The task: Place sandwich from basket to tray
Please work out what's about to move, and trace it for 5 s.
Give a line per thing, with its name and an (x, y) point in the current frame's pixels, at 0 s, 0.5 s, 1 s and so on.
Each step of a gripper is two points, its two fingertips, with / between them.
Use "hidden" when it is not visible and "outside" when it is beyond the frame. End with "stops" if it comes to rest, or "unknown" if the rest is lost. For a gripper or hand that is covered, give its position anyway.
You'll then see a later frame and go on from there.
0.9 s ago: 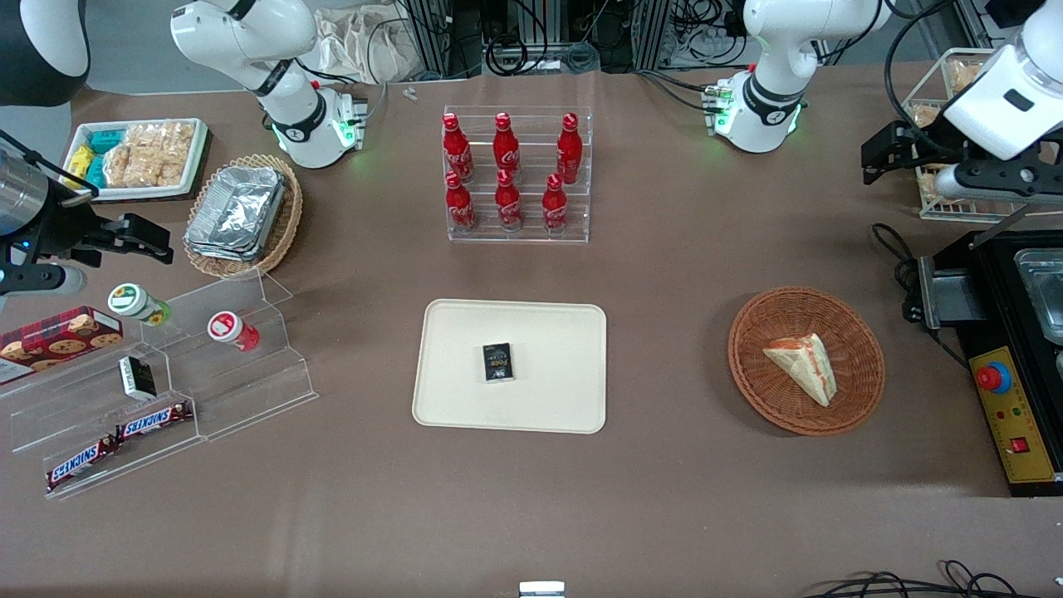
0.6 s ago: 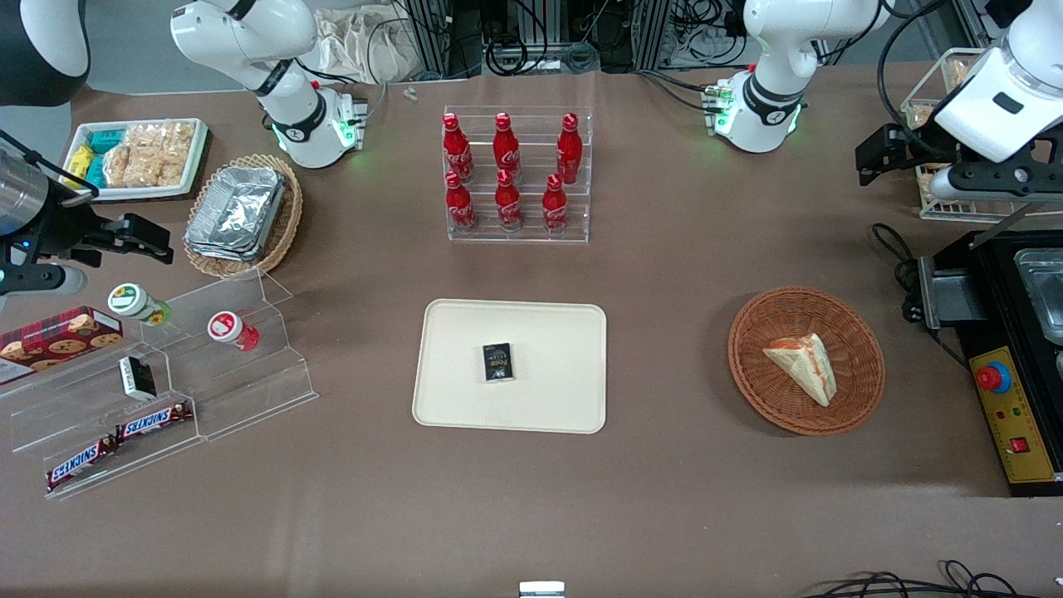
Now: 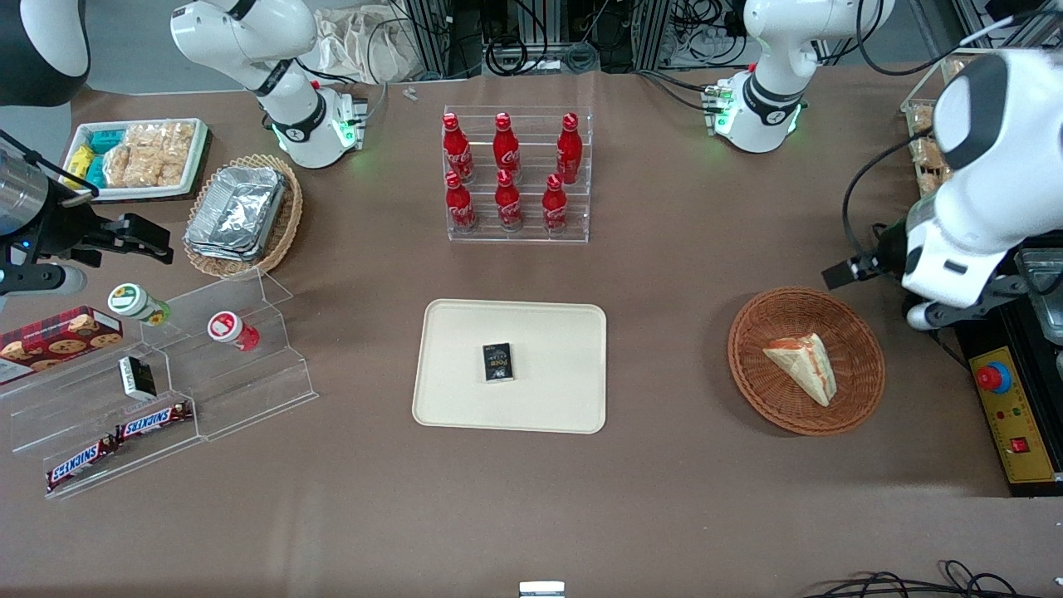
triangular sandwich: (804, 365) (804, 365) (804, 366) (807, 369) (794, 375) (706, 348) (630, 339) (589, 358) (581, 367) (579, 374) (576, 380)
gripper: (832, 290)/(886, 270) (815, 341)/(851, 312) (801, 360)/(828, 328) (799, 360)/(811, 342) (812, 353)/(812, 353) (760, 317)/(760, 317) (631, 306)/(631, 306) (608, 335)/(608, 335) (599, 340)/(599, 340) (593, 345)/(605, 345) (585, 353)/(630, 345)

